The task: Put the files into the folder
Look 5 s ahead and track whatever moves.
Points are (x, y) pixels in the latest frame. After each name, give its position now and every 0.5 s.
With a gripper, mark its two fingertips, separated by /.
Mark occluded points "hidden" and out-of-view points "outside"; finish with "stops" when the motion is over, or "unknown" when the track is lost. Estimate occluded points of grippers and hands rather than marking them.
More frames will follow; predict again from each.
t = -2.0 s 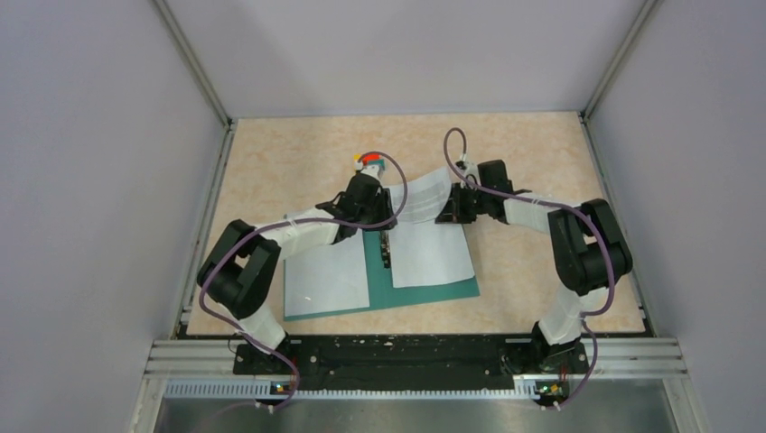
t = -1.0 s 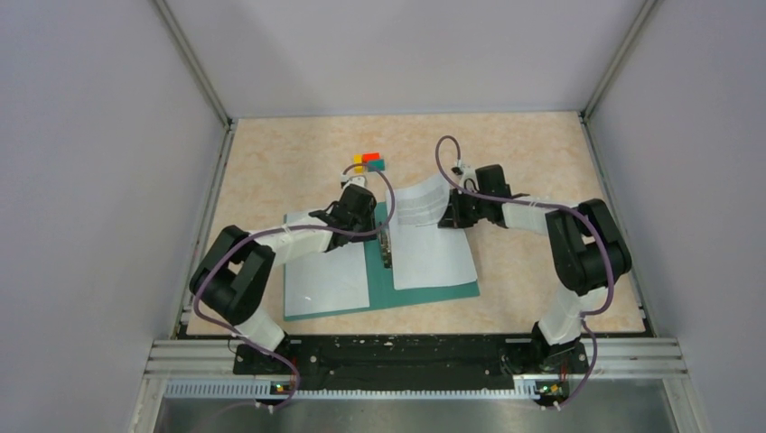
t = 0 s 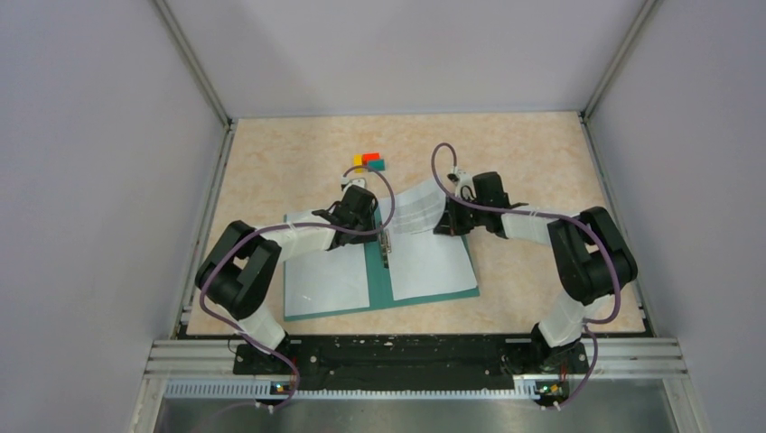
robot's left gripper: (368, 236)/(376, 235) (368, 236)/(377, 235) (369, 235)/(377, 234) (369, 235)/(377, 233) (369, 234)/(378, 232) (369, 234)/(378, 232) (369, 233)/(378, 232) (369, 233)/(378, 232) (369, 233)/(378, 231) (363, 222)/(375, 220) (315, 241)/(345, 231)
robot's right gripper: (434, 231)/(434, 231) (432, 232)/(432, 232) (435, 236)/(435, 236) (435, 237)/(435, 237) (435, 239)/(437, 239) (430, 237)/(446, 235) (432, 229)/(455, 227) (431, 226)/(455, 224) (439, 219)/(468, 220) (446, 207)/(479, 207) (390, 244)/(420, 237)

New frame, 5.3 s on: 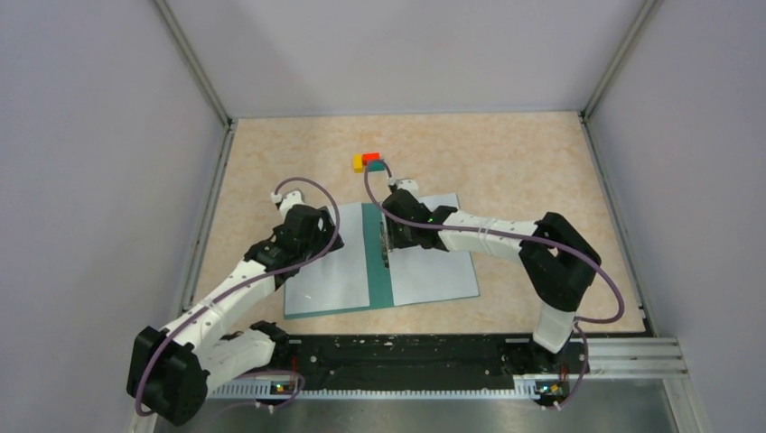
white printed paper sheets: (430, 249) (430, 249) (430, 248) (434, 245) (454, 238) (454, 238) (455, 239) (456, 242) (458, 247) stops
green folder: (379, 256) (379, 256) (380, 256) (384, 254) (405, 246) (405, 248) (406, 249) (407, 251) stops
robot's left gripper: (309, 249)/(338, 237) (307, 252)/(336, 239) (307, 251)/(336, 238) (312, 252)/(340, 239) (322, 255)/(350, 241) stops
robot's right gripper: (390, 240)/(401, 238) (385, 240)/(393, 239) (387, 242)/(391, 242) (391, 240)/(393, 240) (415, 231)/(417, 231) (414, 234)/(416, 233) (416, 240)/(418, 240) stops

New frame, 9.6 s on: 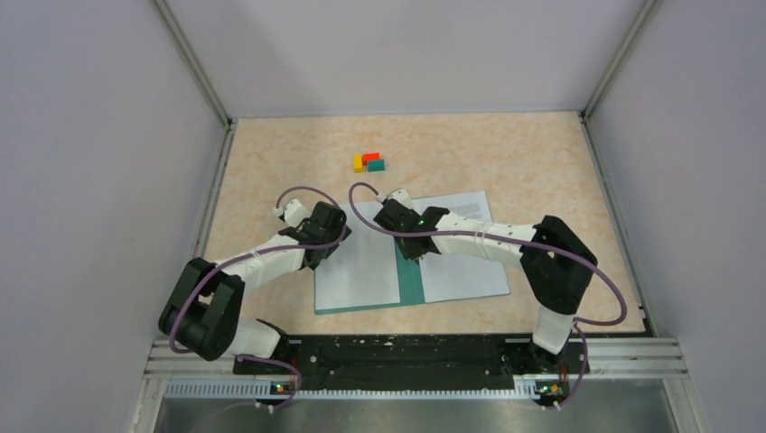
robot's left gripper: (319, 255)/(341, 232) (319, 254)/(341, 231) (319, 253)/(342, 231) (319, 253)/(343, 231) (319, 253)/(343, 232) (318, 253)/(342, 232) (318, 254)/(343, 233) (318, 253)/(342, 233) (318, 253)/(342, 233) (318, 253)/(343, 233) (304, 239)/(332, 221)

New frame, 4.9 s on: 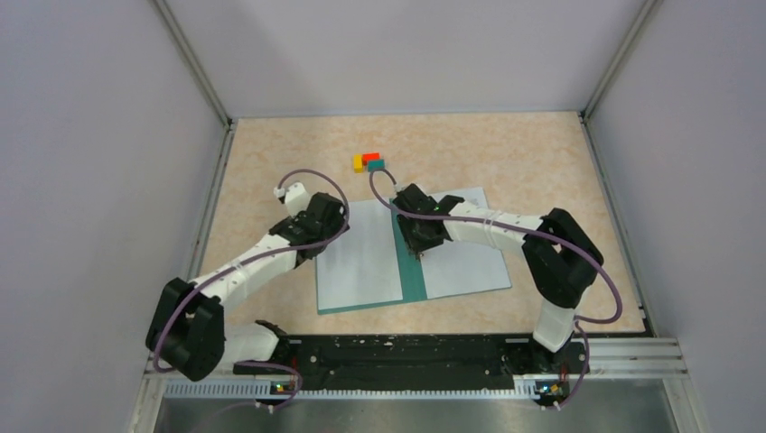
white printed paper sheets: (460, 242) (460, 242) (460, 240) (460, 238) (460, 237) (461, 230) (460, 230) (447, 237) (433, 244) (427, 246) (428, 247)
green folder: (409, 249) (409, 249) (410, 249) (410, 250) (410, 250) (412, 237) (410, 237) (398, 241) (385, 245) (383, 245) (402, 241)
robot's left gripper: (308, 241)/(336, 223) (292, 248)/(322, 232) (294, 258)/(322, 241) (298, 260)/(324, 243) (301, 257)/(325, 239) (316, 262)/(337, 244) (329, 250)/(345, 233) (322, 241)/(340, 226) (316, 233)/(336, 218) (315, 231)/(337, 216) (345, 214)/(369, 204)
robot's right gripper: (412, 250)/(424, 246) (409, 245)/(417, 242) (411, 246)/(416, 244) (413, 244)/(414, 244) (417, 241)/(417, 241) (420, 225)/(421, 225) (419, 227)/(419, 226) (408, 242)/(409, 242) (379, 249)/(384, 249) (372, 253)/(382, 251) (399, 199)/(417, 198)

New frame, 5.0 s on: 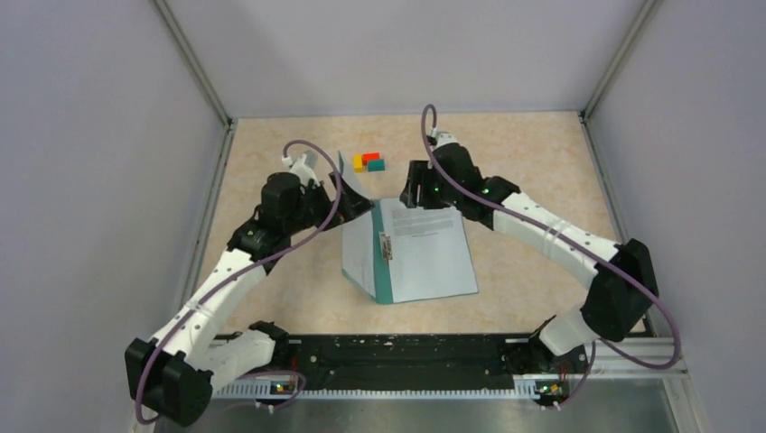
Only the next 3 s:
robot's left gripper: (349, 214)/(373, 204) (403, 211)/(426, 202) (417, 218)/(440, 209) (376, 208)/(403, 202) (361, 247)/(387, 240) (362, 259)/(388, 251) (329, 220)/(362, 213)
robot's right gripper: (402, 197)/(421, 197) (444, 187)/(472, 187) (453, 200)/(483, 200) (448, 228)/(477, 229) (438, 241)/(465, 243) (431, 229)/(458, 231) (430, 210)/(462, 212)

